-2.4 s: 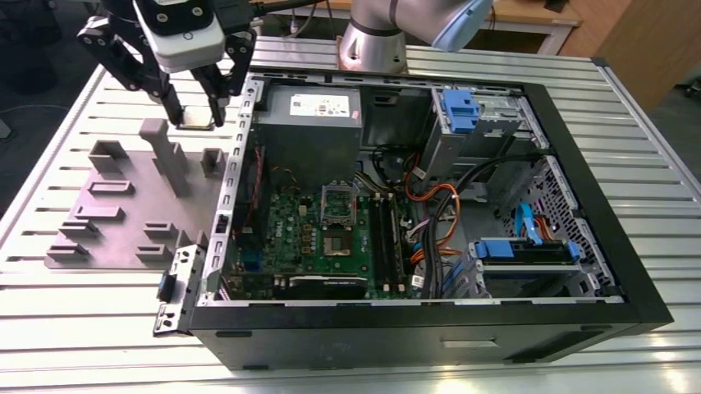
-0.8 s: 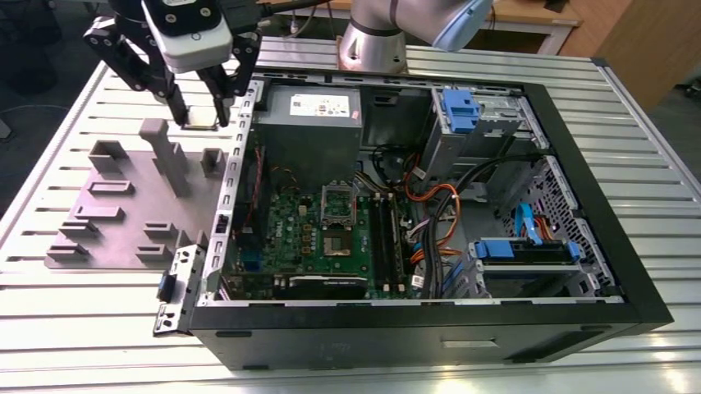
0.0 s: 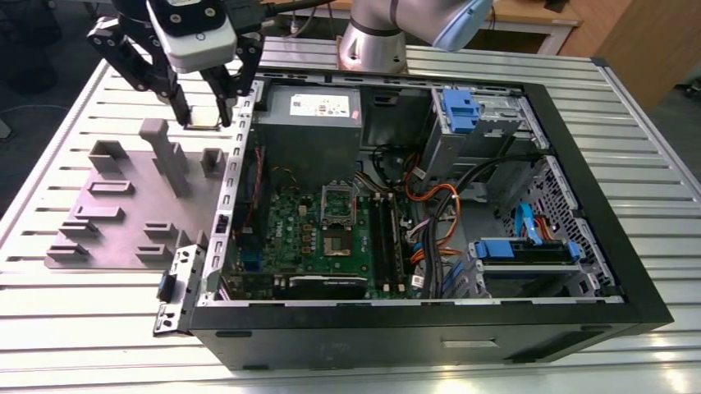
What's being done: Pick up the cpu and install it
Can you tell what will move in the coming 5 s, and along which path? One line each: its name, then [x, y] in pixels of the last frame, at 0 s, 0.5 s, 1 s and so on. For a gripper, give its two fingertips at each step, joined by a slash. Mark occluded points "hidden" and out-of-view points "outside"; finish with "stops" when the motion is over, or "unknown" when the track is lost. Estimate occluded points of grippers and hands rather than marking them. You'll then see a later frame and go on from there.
square silver CPU chip: [204, 118] [206, 118] [208, 118] [209, 118] [211, 118] [214, 118] [215, 118] [215, 118] [226, 120] [238, 122] [250, 124]
gripper: [227, 127]/[190, 127] [229, 128]/[192, 127] [231, 128]/[193, 127] [232, 128]/[195, 127] [234, 128]/[197, 127] [237, 128]/[200, 127] [237, 128]/[200, 127] [237, 128]/[200, 127] [237, 128]/[200, 127] [239, 131]/[202, 130] [260, 132]/[222, 132]

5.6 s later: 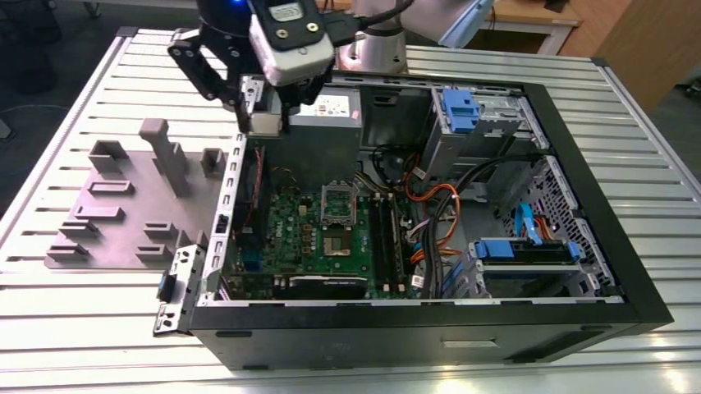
square silver CPU chip: [264, 126] [286, 127] [305, 128] [312, 128] [317, 128] [325, 128] [334, 129] [342, 129] [350, 129] stops
gripper: [286, 133]/[249, 133] [307, 134]/[271, 133] [327, 134]/[291, 134] [334, 135]/[298, 134] [336, 135]/[301, 134] [347, 135]/[311, 134] [358, 135]/[323, 134] [368, 135]/[333, 134] stops

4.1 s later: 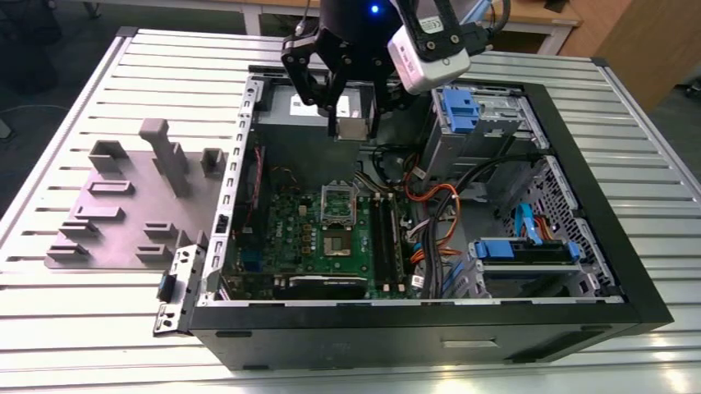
square silver CPU chip: [352, 129] [352, 130] [352, 131] [352, 131] [352, 132] [352, 133] [352, 135] [352, 136] [350, 140] [350, 149] [349, 156]
gripper: [371, 135]/[336, 134] [371, 136]/[336, 136] [371, 137]/[336, 136] [371, 137]/[336, 136] [371, 137]/[336, 136] [371, 140]/[336, 140] [371, 140]/[336, 140] [371, 141]/[336, 140] [370, 147]/[336, 146] [370, 157]/[336, 156] [369, 162]/[336, 161]

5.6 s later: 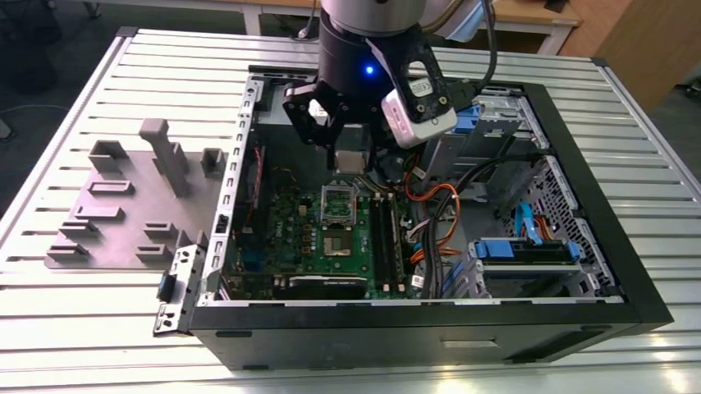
square silver CPU chip: [349, 162] [349, 162] [349, 162] [349, 164] [348, 169] [348, 176] [347, 182] [346, 186] [346, 193] [346, 199] [345, 204]
gripper: [369, 168]/[336, 168] [369, 168]/[336, 168] [369, 168]/[336, 168] [369, 169]/[336, 169] [368, 175]/[336, 175] [368, 183]/[335, 182] [367, 187]/[335, 187] [367, 192]/[335, 192] [366, 200]/[335, 199] [366, 205]/[335, 205] [365, 209]/[335, 209]

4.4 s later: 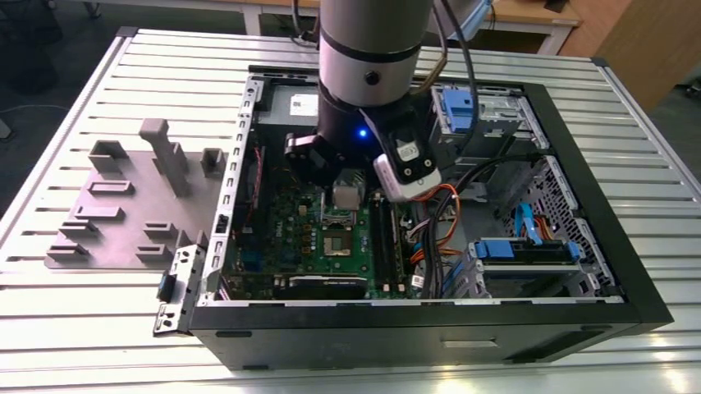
square silver CPU chip: [346, 198] [345, 203] [345, 208] [345, 212] [344, 215] stops
gripper: [366, 204]/[335, 204] [365, 208]/[335, 208] [365, 213]/[335, 213] [364, 218]/[335, 218] [364, 221]/[335, 221] stops

